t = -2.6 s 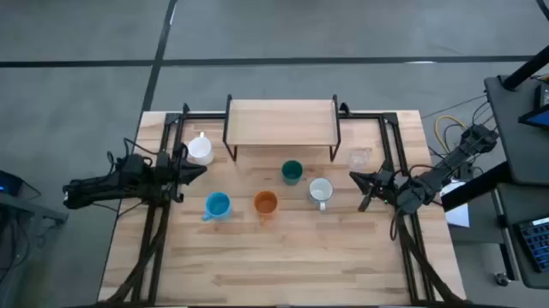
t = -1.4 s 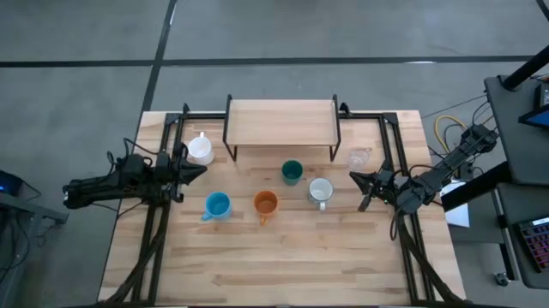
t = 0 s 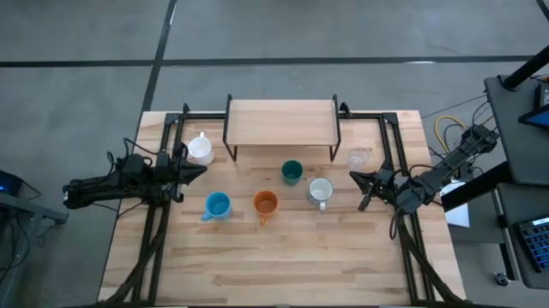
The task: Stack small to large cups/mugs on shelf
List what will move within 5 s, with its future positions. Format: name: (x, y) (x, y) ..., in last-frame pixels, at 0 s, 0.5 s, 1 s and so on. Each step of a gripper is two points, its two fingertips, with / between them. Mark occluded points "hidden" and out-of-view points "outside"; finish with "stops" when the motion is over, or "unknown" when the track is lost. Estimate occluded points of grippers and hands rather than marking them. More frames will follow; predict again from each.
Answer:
robot's left gripper: (207, 169)/(207, 169) (196, 160)/(196, 160) (180, 153)/(180, 153) (184, 154)/(184, 154) stops
robot's right gripper: (349, 172)/(349, 172) (351, 164)/(351, 164) (349, 157)/(350, 157) (355, 130)/(355, 130) (394, 113)/(394, 113) (393, 109)/(393, 109) (388, 112)/(388, 112) (383, 142)/(383, 142) (374, 140)/(374, 140) (365, 146)/(365, 146) (361, 144)/(361, 144)

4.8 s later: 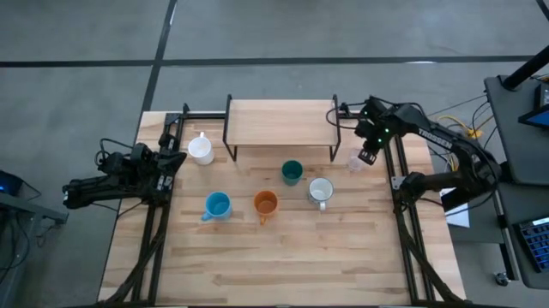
robot's right gripper: (364, 152)/(364, 152) (360, 137)/(360, 137) (361, 142)/(362, 141) (359, 142)/(362, 139) (363, 146)/(364, 143) (362, 149)/(364, 146) (360, 148)/(362, 145) (357, 147)/(359, 144) (363, 147)/(366, 145) stops

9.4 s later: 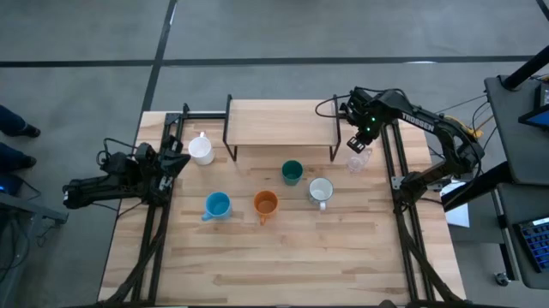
clear glass mug: (359, 159) (359, 159) (359, 159) (359, 159) (359, 159) (358, 159) (358, 159) (359, 157) (363, 146) (367, 134) (365, 129)
robot's right gripper: (362, 144)/(362, 144) (361, 146)/(364, 143) (363, 150)/(366, 147) (360, 151)/(363, 148) (360, 154)/(363, 151) (359, 153)/(361, 150) (361, 156)/(363, 154) (362, 155)/(362, 155) (364, 150)/(364, 150) (372, 127)/(372, 127) (371, 123)/(371, 123)

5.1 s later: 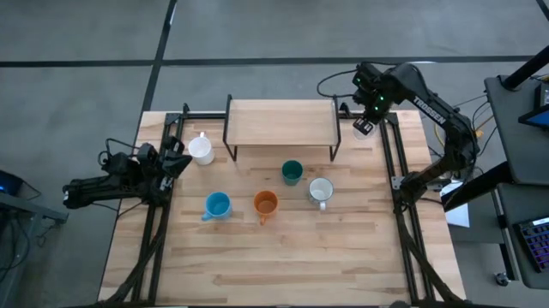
clear glass mug: (365, 128) (351, 117) (336, 112) (328, 114) stops
robot's right gripper: (370, 121)/(370, 121) (360, 107)/(360, 107) (338, 103)/(338, 103) (331, 107)/(331, 107) (332, 105)/(332, 105) (332, 105)/(332, 105) (331, 105)/(331, 105) (331, 105)/(331, 105) (330, 106)/(331, 103) (329, 99)/(330, 96) (350, 82)/(352, 80)

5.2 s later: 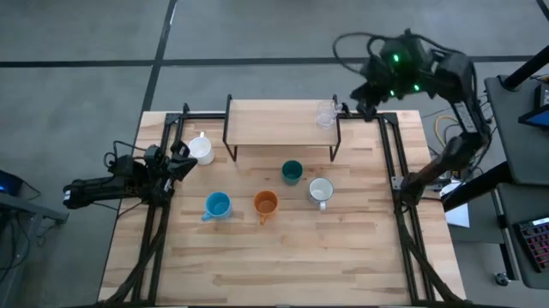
robot's left gripper: (197, 161)/(197, 161) (197, 161)/(197, 161) (193, 163)/(193, 163) (177, 158)/(177, 158) (176, 176)/(176, 176) (184, 144)/(184, 144) (192, 151)/(192, 151) (188, 117)/(188, 117) (202, 113)/(202, 113) (211, 132)/(211, 132) (195, 126)/(195, 126)
robot's right gripper: (350, 99)/(351, 96) (341, 149)/(342, 146) (322, 159)/(324, 156) (300, 182)/(301, 179) (297, 187)/(297, 184) (299, 162)/(301, 158) (356, 105)/(360, 102) (376, 83)/(380, 79) (379, 87)/(383, 83) stops

